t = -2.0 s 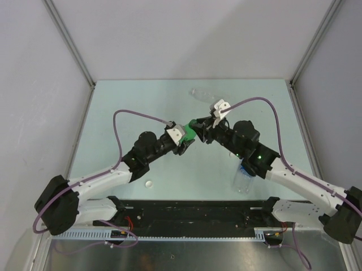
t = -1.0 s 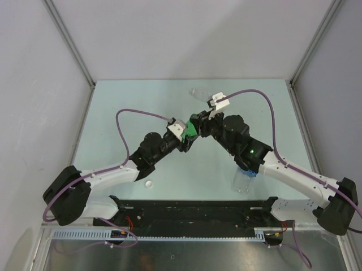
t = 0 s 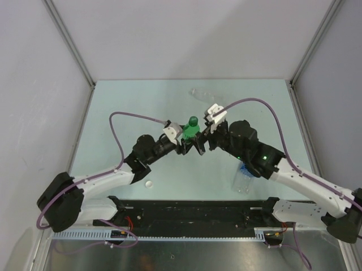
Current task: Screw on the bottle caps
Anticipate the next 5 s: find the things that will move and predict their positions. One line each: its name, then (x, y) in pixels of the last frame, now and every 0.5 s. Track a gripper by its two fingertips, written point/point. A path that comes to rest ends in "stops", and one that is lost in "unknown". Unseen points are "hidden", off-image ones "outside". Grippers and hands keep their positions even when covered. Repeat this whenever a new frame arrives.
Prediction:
green plastic bottle: (189, 131) (187, 155) (187, 163) (187, 164) (186, 163) (185, 147) (186, 132) (188, 131) (190, 147) (190, 161) (189, 162)
green bottle cap: (193, 120) (191, 149) (191, 159) (192, 159) (191, 158) (191, 140) (192, 123) (196, 122) (199, 141) (200, 159) (199, 160)
robot's left gripper: (190, 127)/(198, 137) (192, 150)/(191, 165) (193, 159)/(190, 174) (193, 159)/(190, 174) (193, 159)/(190, 173) (189, 142)/(192, 155) (182, 128)/(190, 138) (185, 124)/(194, 134) (193, 144)/(196, 157) (194, 157)/(193, 171) (194, 157)/(193, 171)
robot's right gripper: (190, 138)/(205, 123) (201, 169)/(204, 143) (194, 171)/(193, 149) (191, 169)/(190, 152) (190, 164)/(190, 156) (188, 143)/(191, 136) (190, 122)/(196, 121) (185, 125)/(204, 118) (199, 156)/(207, 132) (201, 172)/(200, 153) (198, 166)/(197, 155)

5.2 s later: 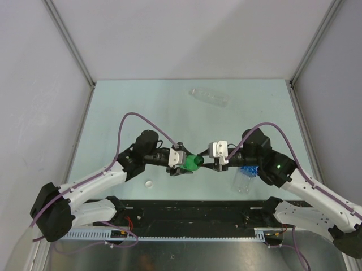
green plastic bottle: (189, 163) (187, 146) (187, 130) (187, 134) (189, 151) (190, 158) (189, 157) (187, 149) (184, 135) (183, 139) (189, 158)
green bottle cap: (199, 160) (196, 142) (196, 123) (197, 127) (199, 147) (200, 156) (199, 154) (196, 146) (193, 127) (193, 132) (198, 155)
robot's left gripper: (194, 157)/(193, 172) (189, 139)/(193, 153) (183, 123)/(192, 134) (184, 124)/(193, 135) (191, 146)/(194, 161) (192, 152)/(193, 167) (193, 153)/(193, 168) (186, 141)/(190, 155) (179, 130)/(188, 140) (180, 134)/(188, 144) (190, 152)/(193, 166)
robot's right gripper: (197, 164)/(197, 156) (194, 143)/(197, 136) (195, 118)/(200, 118) (189, 119)/(207, 112) (201, 160)/(206, 136) (200, 168)/(199, 150) (198, 162)/(197, 154) (192, 144)/(195, 138) (192, 123)/(197, 125) (184, 130)/(199, 120) (202, 165)/(205, 141)

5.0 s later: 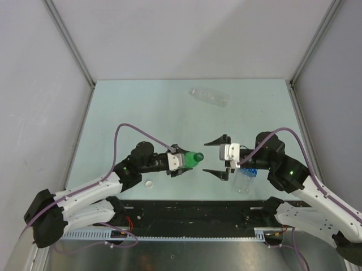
green plastic bottle: (189, 160) (189, 162) (189, 162) (186, 150) (182, 134) (184, 137) (189, 153) (190, 163) (190, 162) (188, 160) (181, 144)
green bottle cap: (199, 157) (199, 160) (199, 161) (195, 146) (191, 127) (193, 131) (198, 150) (200, 161) (200, 160) (198, 159) (189, 140)
robot's left gripper: (190, 153)/(193, 168) (191, 157)/(192, 171) (191, 157)/(192, 171) (185, 143)/(190, 157) (177, 128)/(186, 138) (182, 128)/(190, 140) (190, 151)/(192, 166) (191, 157)/(192, 172) (192, 156)/(192, 171) (191, 156)/(191, 170) (175, 136)/(182, 148)
robot's right gripper: (203, 168)/(204, 145) (200, 169)/(199, 154) (200, 166)/(199, 156) (194, 149)/(196, 142) (188, 124)/(194, 124) (187, 132)/(203, 117) (206, 175)/(205, 148) (201, 172)/(199, 153) (198, 169)/(198, 156) (197, 163)/(197, 155) (185, 134)/(190, 131)

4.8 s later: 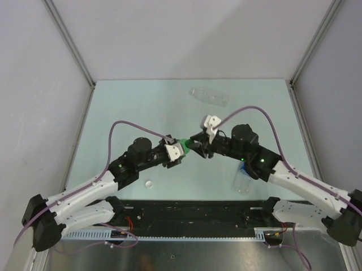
green plastic bottle: (182, 147) (179, 136) (206, 127) (233, 118) (246, 124) (256, 129) stops
green bottle cap: (190, 144) (186, 130) hidden hidden hidden hidden (262, 119) stops
robot's left gripper: (180, 142)/(186, 155) (172, 132)/(181, 142) (178, 131)/(187, 141) (165, 125)/(182, 135) (154, 126)/(172, 131) (152, 127)/(170, 130) (151, 128)/(170, 131) (152, 130)/(170, 132) (158, 134)/(176, 139) (162, 136)/(178, 142) (163, 138)/(179, 143)
robot's right gripper: (187, 145)/(190, 139) (184, 126)/(189, 125) (182, 126)/(186, 124) (233, 105)/(240, 105) (259, 117)/(266, 119) (257, 115)/(275, 123) (263, 113)/(282, 123) (259, 139)/(277, 150) (233, 146)/(251, 147) (234, 153)/(244, 153) (235, 154)/(239, 154)

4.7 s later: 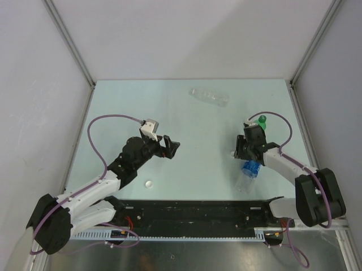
white bottle cap: (233, 154) (233, 154) (223, 142) (205, 125) (197, 129) (197, 128) (198, 129) (187, 124) (184, 123) (186, 113) (192, 105)
clear bottle with blue label: (249, 174) (247, 173) (247, 173) (247, 173) (247, 173) (247, 173) (247, 173) (247, 173) (247, 173) (245, 166) (223, 145)
robot's left gripper: (163, 137)/(179, 143) (163, 138)/(179, 144) (166, 137)/(181, 144) (189, 120)/(194, 130) (196, 127)/(198, 133) (198, 129)/(199, 132) (199, 129)/(200, 132) (185, 121)/(189, 123) (180, 126)/(185, 127) (183, 118)/(187, 120) (195, 95)/(196, 102)
robot's right gripper: (235, 154)/(242, 155) (235, 153)/(238, 153) (225, 139)/(225, 139) (208, 121)/(208, 121) (199, 126)/(199, 126) (199, 125)/(199, 125) (215, 121)/(223, 111) (237, 144)/(255, 153) (242, 165)/(261, 174) (240, 165)/(250, 169) (216, 150)/(224, 145)

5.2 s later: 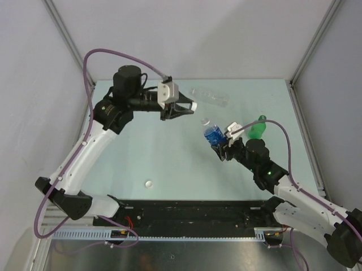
white bottle cap: (193, 106) (191, 123) (188, 137) (188, 140) (189, 139) (189, 140) (189, 143) hidden hidden hidden hidden
clear bottle with blue label: (215, 138) (212, 142) (209, 146) (206, 148) (205, 148) (204, 149) (203, 151) (203, 154) (203, 155) (204, 157) (206, 160)
robot's left gripper: (195, 104)/(195, 112) (186, 129)/(185, 136) (186, 134)/(185, 141) (188, 135)/(187, 142) (188, 135)/(187, 142) (188, 134)/(187, 141) (186, 138)/(185, 144) (187, 141)/(186, 147) (187, 144)/(185, 151) (188, 145)/(187, 152) (187, 149)/(185, 155)
robot's right gripper: (213, 145)/(221, 138) (209, 148)/(215, 138) (203, 150)/(209, 139) (200, 153)/(205, 142) (199, 154)/(204, 143) (198, 154)/(203, 144) (198, 158)/(202, 147) (198, 159)/(202, 148) (199, 161)/(202, 151) (198, 162)/(202, 152) (198, 167)/(201, 157)

